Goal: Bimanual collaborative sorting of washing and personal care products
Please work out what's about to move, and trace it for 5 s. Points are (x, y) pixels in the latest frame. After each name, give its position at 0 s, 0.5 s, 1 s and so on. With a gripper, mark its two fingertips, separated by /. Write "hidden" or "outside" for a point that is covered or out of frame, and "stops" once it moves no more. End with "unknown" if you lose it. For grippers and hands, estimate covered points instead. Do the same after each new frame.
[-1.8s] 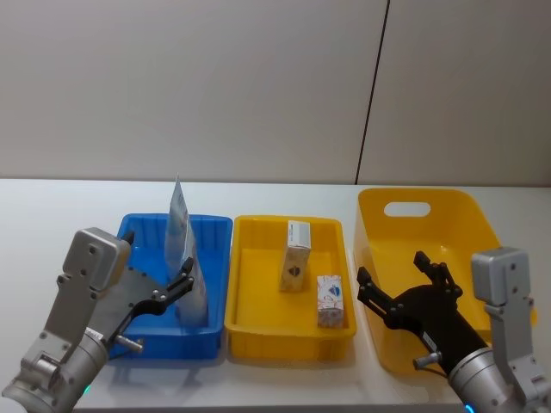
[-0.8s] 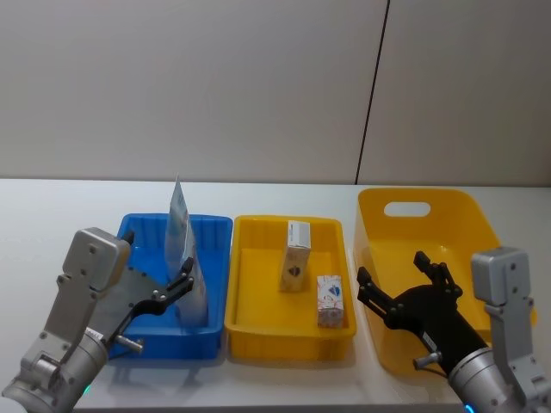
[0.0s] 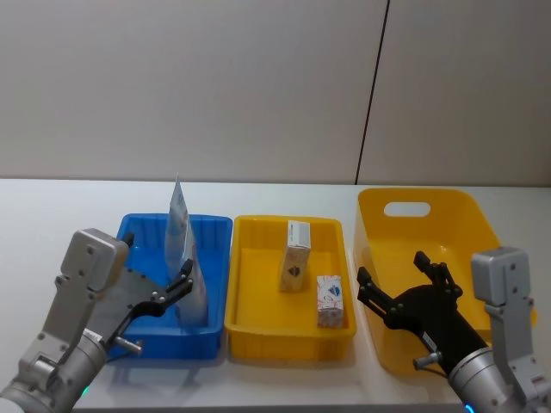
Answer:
light blue and white cleanser tube: (191, 280) (191, 280) (191, 280) (191, 280) (191, 279) (191, 279) (196, 280) (207, 283) (209, 289) (207, 287) (200, 277)
robot's left gripper: (133, 236)/(188, 264) (132, 253)/(187, 280) (155, 272)/(206, 300) (169, 279)/(216, 305) (156, 277)/(203, 299) (154, 269)/(201, 286) (187, 259)/(232, 274) (206, 261)/(243, 273) (219, 265)/(238, 271) (223, 265)/(236, 269) (208, 236)/(214, 238)

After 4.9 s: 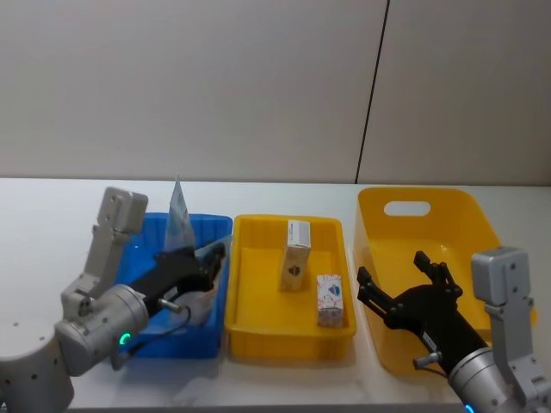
light blue and white cleanser tube: (201, 281) (200, 263) (199, 245) (209, 228) (238, 214) (257, 216) (266, 223) stops
robot's left gripper: (214, 247)/(223, 249) (194, 214)/(195, 215) (196, 208)/(198, 208) (200, 149)/(201, 150) (227, 130)/(228, 130) (263, 154)/(264, 154) (265, 158)/(267, 158) stops
robot's right gripper: (361, 269)/(416, 253) (361, 269)/(416, 253) (361, 269)/(416, 253) (361, 269)/(416, 253) (361, 269)/(416, 253) (361, 269)/(416, 253) (361, 269)/(416, 253) (352, 270)/(407, 251) (311, 276)/(361, 249) (279, 280)/(327, 248) (262, 264)/(313, 234)

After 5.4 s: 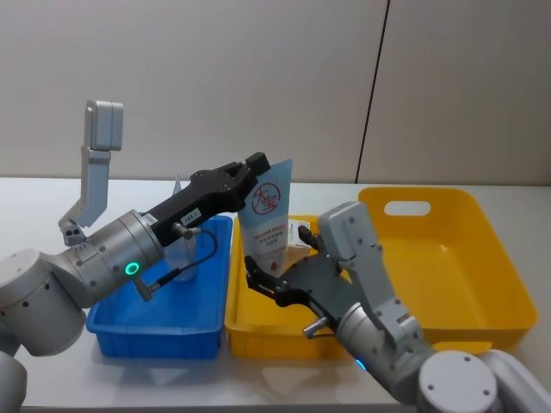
light blue and white cleanser tube: (265, 224) (266, 223) (266, 223) (273, 221) (284, 218) (334, 203) (405, 182) (451, 198) (465, 232) (464, 258) (448, 286)
robot's left gripper: (264, 159)/(266, 160) (264, 159)/(266, 160) (264, 159)/(266, 160) (264, 159)/(266, 160) (262, 155)/(276, 159) (254, 152)/(285, 162) stops
robot's right gripper: (247, 258)/(299, 228) (240, 256)/(292, 227) (245, 250)/(280, 230) (255, 245)/(270, 236) (276, 240)/(286, 235) (317, 220)/(327, 216) (394, 195)/(405, 192) (443, 218)/(454, 216) (461, 251)/(471, 250) (456, 262)/(488, 259) (446, 267)/(503, 261)

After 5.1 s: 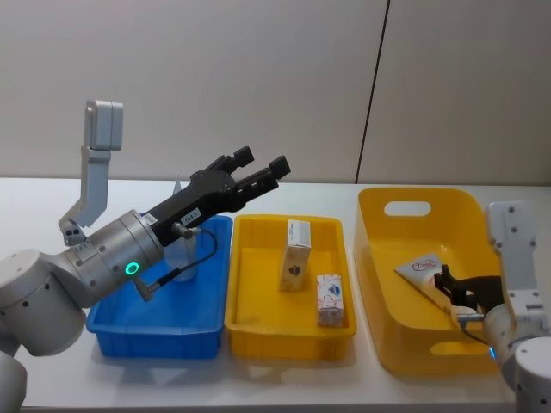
robot's left gripper: (252, 152)/(287, 163) (252, 152)/(287, 164) (231, 180)/(272, 196) (196, 209)/(243, 230) (160, 227)/(212, 252) (135, 234)/(190, 262) stops
robot's right gripper: (445, 266)/(504, 260) (446, 236)/(506, 232) (454, 186)/(517, 186) (461, 154)/(526, 156) (403, 208)/(464, 201) (361, 268)/(417, 252) (361, 269)/(416, 253) (354, 274)/(408, 255) (340, 288)/(392, 268) (328, 303)/(381, 286) (314, 310)/(366, 293)

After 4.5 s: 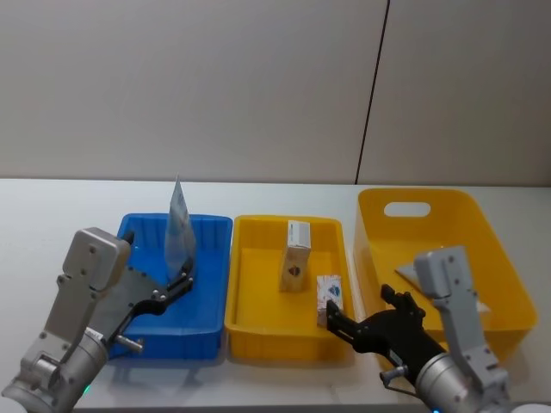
pink and white patterned soap box: (330, 301) (330, 301) (330, 301) (330, 301) (330, 301) (330, 301) (328, 297) (324, 291) (341, 241) (363, 181) (425, 154)
robot's right gripper: (328, 303)/(381, 286) (314, 310)/(366, 293) (304, 310)/(356, 295) (298, 311)/(350, 297) (296, 307)/(347, 293) (302, 302)/(346, 291) (314, 299)/(335, 294) (314, 291)/(332, 287) (313, 245)/(331, 242) (352, 169)/(371, 168) (429, 136)/(449, 137)

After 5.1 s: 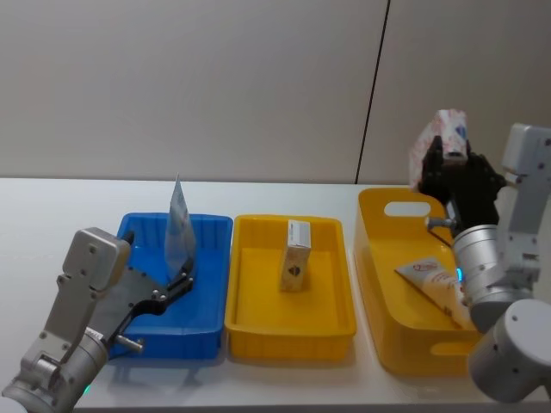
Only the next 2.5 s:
pink and white patterned soap box: (439, 151) (465, 184) (456, 233) (443, 303) (445, 303) (448, 303)
robot's right gripper: (435, 137)/(456, 138) (464, 169)/(484, 170) (451, 216)/(470, 216) (434, 237)/(471, 236) (423, 236)/(479, 233) (427, 195)/(485, 196)

